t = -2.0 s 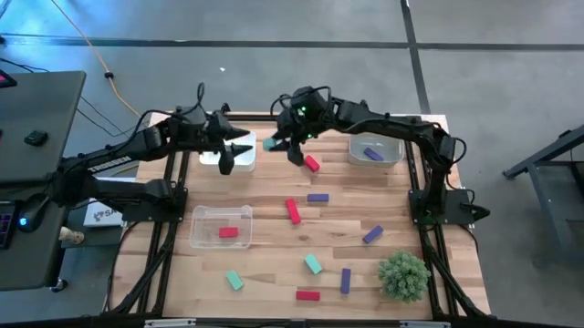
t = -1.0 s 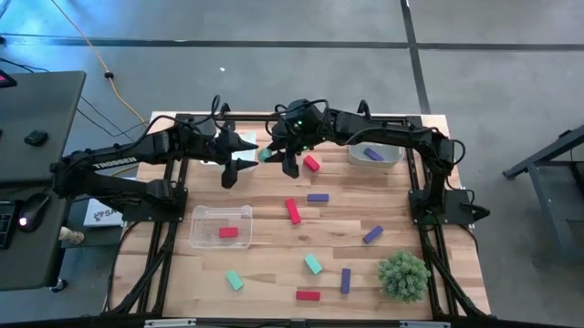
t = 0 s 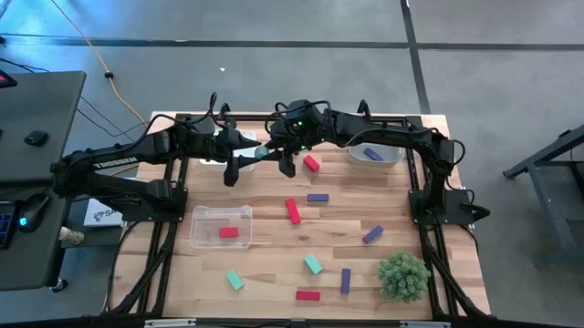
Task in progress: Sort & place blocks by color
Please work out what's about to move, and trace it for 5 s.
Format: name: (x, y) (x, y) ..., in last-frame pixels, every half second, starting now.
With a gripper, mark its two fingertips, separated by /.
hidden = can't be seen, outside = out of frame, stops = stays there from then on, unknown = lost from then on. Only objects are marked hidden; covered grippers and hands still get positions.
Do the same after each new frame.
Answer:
teal block: (263, 151) (264, 152) (264, 153) (264, 154) (264, 152) (263, 149) (247, 138) hidden hidden hidden hidden
robot's left gripper: (261, 149)/(261, 159) (264, 156)/(264, 160) (264, 157)/(264, 160) (264, 158)/(264, 159) (264, 158)/(264, 158) (262, 156)/(262, 156) (248, 142)/(248, 142) (238, 142)/(238, 142) (240, 150)/(240, 150) (239, 156)/(239, 156) (238, 155)/(241, 158)
robot's right gripper: (262, 158)/(263, 152) (264, 159)/(264, 153) (265, 162)/(265, 155) (265, 162)/(265, 156) (265, 164)/(265, 154) (267, 154)/(267, 143) (279, 147)/(281, 137) (282, 146)/(284, 135) (285, 147)/(286, 137) (287, 149)/(289, 140) (299, 164)/(301, 155)

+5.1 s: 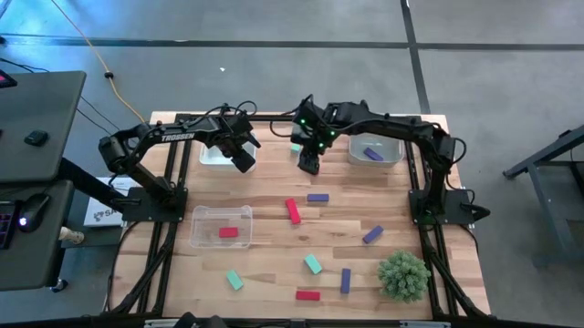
robot's left gripper: (237, 154)/(241, 158) (238, 147)/(242, 152) (236, 137)/(240, 144) (239, 152)/(242, 159) (242, 162)/(243, 169) stops
robot's right gripper: (299, 167)/(301, 158) (304, 182)/(305, 172) (311, 188)/(312, 177) (313, 196)/(314, 183) (311, 202)/(312, 190) (313, 205)/(313, 193) (312, 202)/(313, 191) (315, 203)/(316, 196) (310, 199)/(311, 195) (307, 175)/(308, 171) (319, 140)/(320, 136)

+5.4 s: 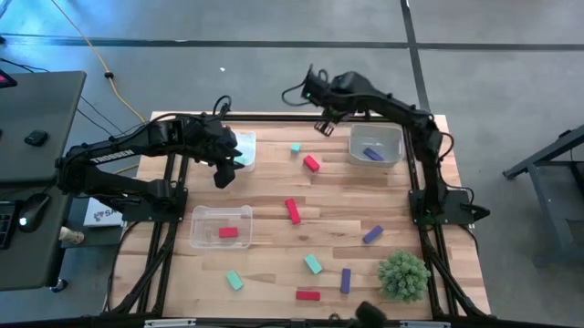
blue block: hidden (362, 107) (367, 118) (372, 142) (375, 152) stops
robot's left gripper: (242, 158)/(244, 165) (246, 155)/(248, 162) (245, 152)/(247, 159) (246, 147)/(248, 154) (253, 139)/(256, 146) (256, 136)/(258, 143) (256, 136)/(258, 144) (256, 137)/(258, 144) (257, 136)/(259, 149) (269, 150)/(268, 163) (281, 180)/(275, 191)
robot's right gripper: (335, 113)/(338, 109) (355, 100)/(358, 97) (360, 117)/(363, 114) (366, 139)/(369, 137) (369, 149)/(372, 146) (367, 150)/(372, 148) (365, 153)/(370, 149) (365, 149)/(373, 145) (361, 141)/(370, 137) (346, 136)/(355, 132) (340, 144)/(350, 140)

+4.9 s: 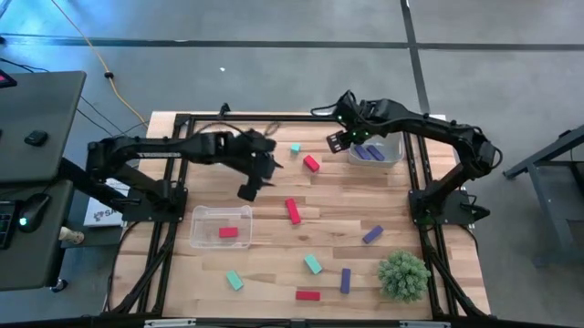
red block: (293, 211) (293, 211) (293, 211) (293, 211) (293, 211) (293, 211) (293, 212) (294, 214) (286, 207) (272, 194) (259, 181)
robot's left gripper: (280, 173)/(275, 185) (290, 195)/(282, 205) (293, 205)/(284, 213) (297, 208)/(287, 214) (297, 206)/(288, 213) (295, 209)/(285, 215) (289, 212)/(285, 215) (287, 216)/(287, 216) (288, 214)/(288, 214) (285, 196)/(285, 196) (254, 186)/(255, 186)

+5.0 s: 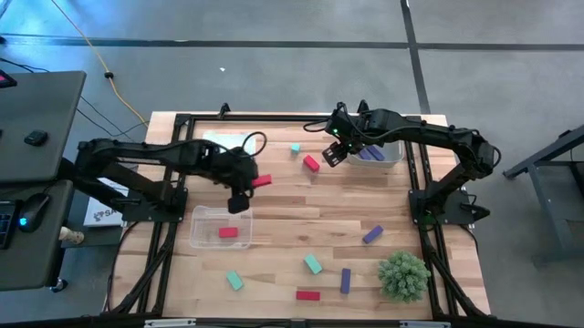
red block: (259, 181) (240, 199) (230, 213) (225, 220) stops
robot's left gripper: (254, 186)/(255, 186) (234, 204)/(234, 204) (222, 219)/(222, 219) (221, 225)/(221, 225) (220, 225)/(220, 225) (220, 223)/(221, 226) (220, 221)/(221, 228) (225, 221)/(226, 228) (232, 220)/(233, 226) (237, 220)/(238, 227) (243, 216)/(243, 224)
robot's right gripper: (335, 152)/(344, 146) (335, 154)/(343, 147) (332, 160)/(341, 154) (329, 173)/(338, 167) (329, 201)/(337, 195) (335, 228)/(345, 224) (344, 249)/(356, 247) (343, 266)/(354, 264) (337, 282)/(349, 280) stops

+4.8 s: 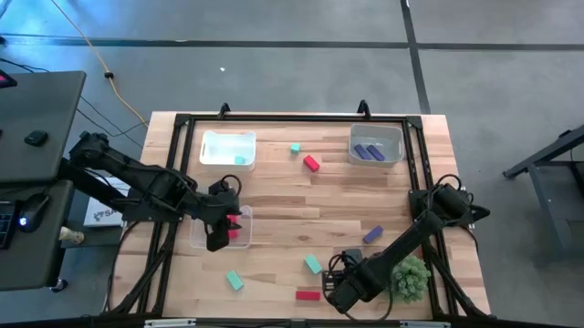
robot's left gripper: (241, 219)/(241, 226) (245, 211)/(245, 218) (249, 196)/(250, 204) (251, 182)/(252, 188) (250, 165)/(252, 171) (247, 152)/(251, 156) (253, 139)/(257, 142) (254, 137)/(258, 140) (256, 140)/(259, 144) (258, 139)/(260, 143) (262, 134)/(264, 139)
robot's right gripper: (340, 283)/(351, 282) (339, 288)/(350, 288) (342, 289)/(347, 288) (321, 274)/(326, 273) (303, 238)/(307, 236) (293, 202)/(296, 199) (286, 169)/(289, 165) (310, 132)/(312, 128) (340, 122)/(343, 117) (360, 130)/(364, 127) (360, 146)/(364, 144)

